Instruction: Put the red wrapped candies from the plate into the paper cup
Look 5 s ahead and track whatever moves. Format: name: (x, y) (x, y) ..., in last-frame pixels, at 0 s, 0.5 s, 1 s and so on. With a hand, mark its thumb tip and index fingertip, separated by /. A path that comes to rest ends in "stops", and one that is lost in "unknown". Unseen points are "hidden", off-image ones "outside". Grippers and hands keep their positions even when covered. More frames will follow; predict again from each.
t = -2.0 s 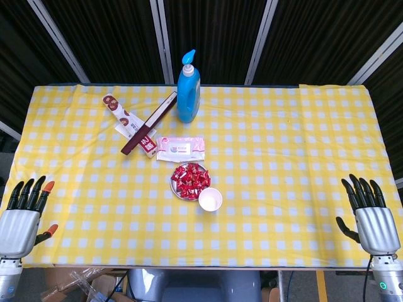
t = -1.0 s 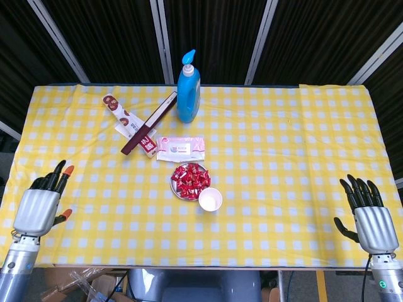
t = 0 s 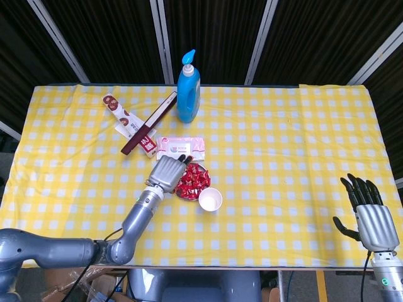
red wrapped candy: (197, 174) hidden hidden hidden (198, 175) (216, 194) (220, 192) (212, 201) stops
left robot hand: (177, 189)/(191, 157) (191, 187)/(203, 168) (191, 185)/(198, 175) (191, 178)/(196, 173) (195, 177)/(201, 167) (214, 196)/(221, 187) (215, 198)/(229, 179) (205, 193)/(217, 173) (190, 188)/(199, 169) (181, 185)/(189, 170) (182, 184)/(189, 173)

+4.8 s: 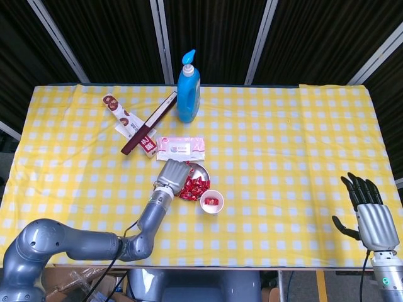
red wrapped candy: (187, 176) hidden hidden (198, 181) hidden hidden (210, 207) stops
left robot hand: (181, 185)/(188, 172) (183, 182)/(189, 173) (186, 179)/(191, 172) (197, 183)/(202, 175) (212, 197)/(218, 189) (215, 203)/(225, 191) (206, 193)/(217, 173) (196, 189)/(207, 169) (190, 188)/(200, 172) (190, 187)/(196, 178) (188, 186)/(193, 180)

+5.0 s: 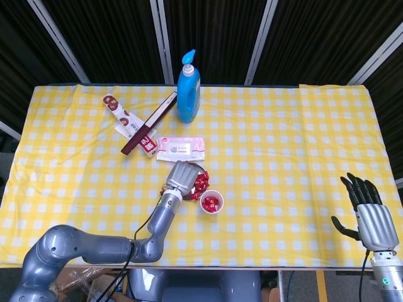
red wrapped candy: (201, 180) (201, 180) hidden hidden hidden (201, 180) (201, 180) (201, 181) hidden (193, 182) (193, 176)
left robot hand: (188, 186)/(193, 180) (188, 177)/(193, 171) (200, 186)/(206, 180) (211, 195)/(217, 187) (211, 198)/(224, 184) (196, 190)/(211, 167) (190, 188)/(204, 167) (189, 190)/(201, 172) (191, 190)/(198, 180) (189, 185)/(195, 178) (189, 179)/(195, 171)

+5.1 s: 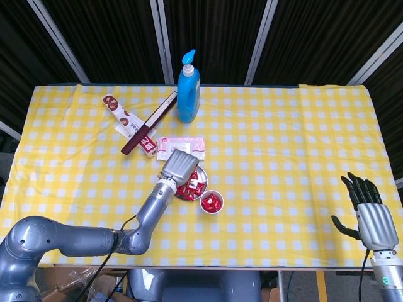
red wrapped candy: hidden hidden (164, 196) hidden (164, 196) (164, 196) (164, 196) (164, 198) (164, 197) (170, 185) (202, 192)
red wrapped candy: (193, 175) (208, 188) (216, 196) stops
left robot hand: (189, 177)/(195, 170) (204, 190)/(210, 182) (211, 199)/(219, 188) (201, 194)/(213, 177) (168, 192)/(179, 174) (154, 200)/(165, 183) (156, 202)/(165, 187) (160, 202)/(167, 192) (161, 201)/(167, 193) (167, 190)/(174, 181) (198, 196)/(205, 187)

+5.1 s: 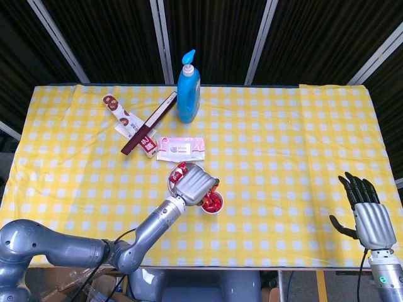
left robot hand: (206, 198)/(213, 189) (208, 199)/(216, 188) (211, 201)/(220, 187) (211, 199)/(222, 183) (191, 188)/(202, 169) (176, 184)/(184, 168) (179, 186)/(187, 173) (181, 187)/(188, 176) (179, 187)/(186, 177) stops

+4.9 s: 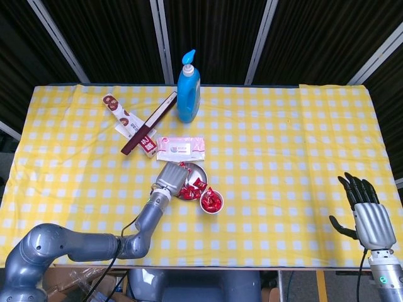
red wrapped candy: hidden (184, 176) (207, 181) (214, 196) (217, 200) stops
red wrapped candy: (182, 165) hidden hidden (182, 166) (182, 166) hidden hidden (182, 166) hidden (193, 185) (208, 193)
left robot hand: (178, 186)/(183, 179) (179, 179)/(185, 171) (201, 183)/(207, 174) (210, 197)/(216, 189) (212, 200)/(220, 191) (192, 183)/(200, 169) (181, 188)/(192, 171) (181, 195)/(192, 179) (188, 190)/(195, 182) (190, 188)/(195, 181) (203, 195)/(210, 186)

